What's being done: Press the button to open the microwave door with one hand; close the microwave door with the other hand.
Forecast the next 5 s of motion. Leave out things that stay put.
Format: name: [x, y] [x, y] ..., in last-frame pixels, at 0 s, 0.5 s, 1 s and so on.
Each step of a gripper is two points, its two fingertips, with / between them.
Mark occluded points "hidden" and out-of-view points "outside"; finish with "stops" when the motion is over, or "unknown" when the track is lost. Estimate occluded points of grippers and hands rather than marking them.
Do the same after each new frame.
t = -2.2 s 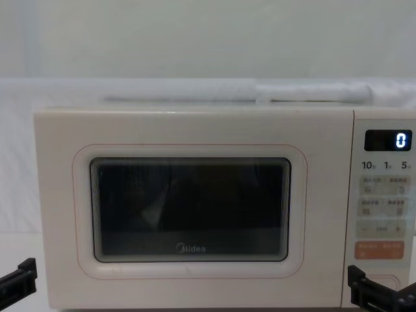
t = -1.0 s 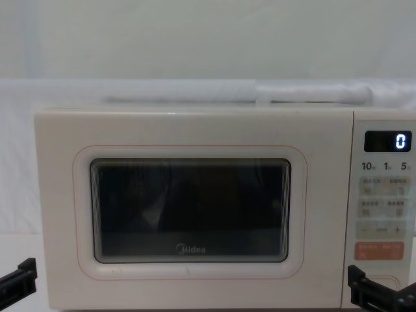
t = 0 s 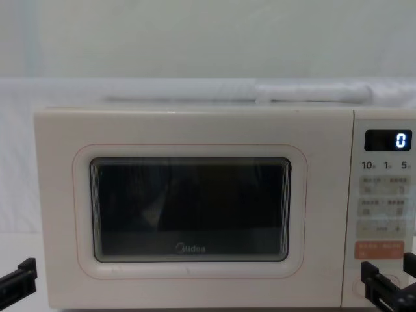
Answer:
robot's right gripper: [367, 260]/[404, 254] [385, 259]/[393, 258] [390, 260]/[392, 259] [392, 253]/[393, 252] [396, 257]/[398, 257] [378, 271]/[380, 271] [372, 284]/[374, 284] [378, 278]/[379, 278] [382, 278]/[383, 278] [379, 280]/[381, 280] [375, 278]/[376, 278]

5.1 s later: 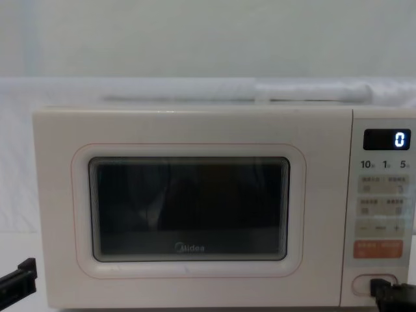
cream microwave door with window: [194, 209] [195, 213] [170, 226] [123, 233] [73, 233] [23, 234] stops
robot's right gripper: [374, 277]/[376, 277] [369, 274]/[370, 274] [366, 273]/[368, 273] [374, 274]/[375, 274] [386, 284]/[387, 284] [387, 281]/[389, 281] [400, 252]/[402, 252] outside outside outside outside

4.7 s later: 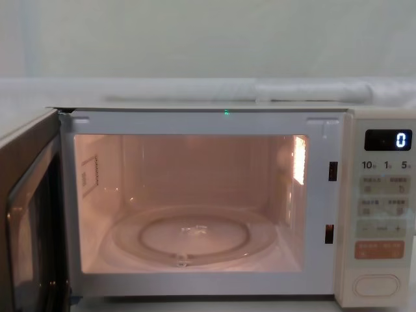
cream microwave door with window: [23, 234] [23, 234] [23, 234] [23, 234] [23, 234] [23, 234] [23, 234] [23, 234] [43, 234] [95, 234] [149, 232]
robot's left gripper: outside/[29, 271] outside/[29, 271] outside/[29, 271] outside/[29, 271] outside/[29, 271] outside/[14, 271] outside outside outside [8, 177]/[10, 177] [133, 160]/[134, 161]

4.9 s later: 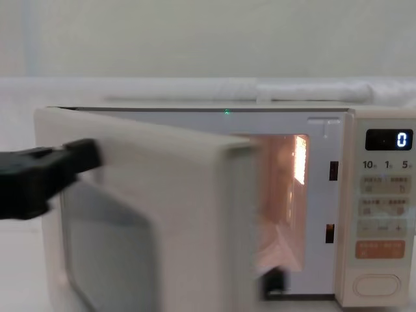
cream microwave door with window: [136, 234] [197, 222] [197, 216] [197, 213] [197, 212] [196, 211] [195, 210] stops
robot's left gripper: [108, 157]/[110, 157] [214, 159]/[216, 160] [266, 143]/[267, 143] [307, 134]/[309, 135] [328, 135]/[329, 135] [322, 139]/[324, 139] [312, 135]/[314, 135] [309, 134]/[311, 135] [305, 137]/[307, 138] [322, 127]/[323, 127] [292, 150]/[294, 150]

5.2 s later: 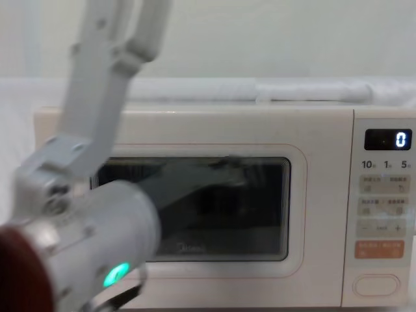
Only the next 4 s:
robot's left gripper: [244, 165]/[246, 166] [47, 208]/[49, 208] outside outside outside outside outside/[3, 270] outside/[19, 269] outside/[27, 269]

